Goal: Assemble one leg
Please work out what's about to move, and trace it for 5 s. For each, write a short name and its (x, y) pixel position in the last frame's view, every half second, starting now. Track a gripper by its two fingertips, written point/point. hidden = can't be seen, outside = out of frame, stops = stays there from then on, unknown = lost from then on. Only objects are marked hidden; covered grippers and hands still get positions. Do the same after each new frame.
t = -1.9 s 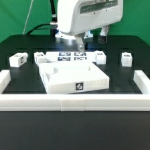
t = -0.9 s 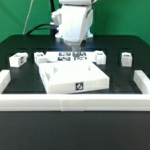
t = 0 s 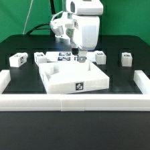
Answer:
white square tabletop: (72, 77) (72, 77) (72, 77) (72, 77) (72, 78) (86, 80) (100, 82) (112, 83) stops
gripper: (81, 61)/(75, 55) (78, 62)/(71, 55) (70, 68)/(65, 60) (70, 68)/(67, 63) (68, 66)/(68, 65) (73, 66)/(72, 65) (93, 69)/(93, 68) (109, 72)/(109, 71) (109, 73)/(108, 70) (111, 76)/(107, 67) (110, 73)/(108, 64)

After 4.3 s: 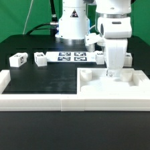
gripper: (110, 75)/(108, 68) (111, 76)/(107, 67) (109, 58)/(110, 51) (108, 57)/(111, 50) (105, 54)/(122, 50) (116, 51)/(136, 50) (116, 51)/(137, 51) (117, 50)/(137, 51) (116, 53)/(136, 53) (116, 56)/(136, 56) (116, 58)/(135, 58)

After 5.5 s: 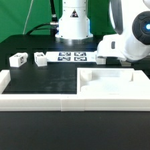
white table leg: (125, 59) (125, 59) (126, 45) (128, 47) (131, 44) (133, 43) (133, 43) (133, 43) (133, 44) (134, 47) (136, 52)
gripper: (121, 58)/(130, 58) (121, 58)/(129, 58) (121, 43)/(130, 43) (124, 46)/(133, 46) (125, 43)/(134, 42) (128, 44)/(138, 43) (127, 41)/(137, 40) (127, 42)/(137, 41) (125, 43)/(136, 41) (126, 44)/(138, 42) (128, 47)/(140, 45)

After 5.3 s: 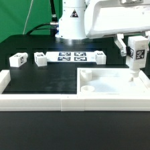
white table leg: (137, 55) (139, 64) (138, 71) (138, 75) stops
gripper: (129, 54)/(141, 52) (131, 63)/(143, 62) (130, 68)/(142, 66) (131, 74)/(142, 73) (128, 75)/(145, 72) (123, 75)/(149, 72) (127, 54)/outside (126, 58)/outside (126, 65)/outside (130, 66)/(148, 62) (133, 65)/(146, 63)

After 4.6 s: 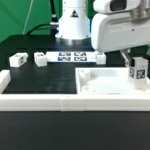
gripper: (132, 65)/(145, 62) (132, 65)/(145, 64) (133, 64)/(144, 66) (134, 64)/(143, 67) (130, 66)/outside (127, 67)/outside (123, 70)/outside (131, 69)/(144, 67) (131, 68)/(145, 69) (136, 67)/(145, 70) (134, 66)/(148, 72)

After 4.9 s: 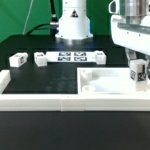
gripper: (136, 67)/(145, 71) (127, 68)/outside (125, 69)/outside (129, 70)/(147, 69) (132, 69)/(145, 70) (133, 68)/(144, 71) (136, 68)/(141, 72) (136, 66)/(145, 74) (130, 67)/outside (128, 68)/outside (129, 71)/outside

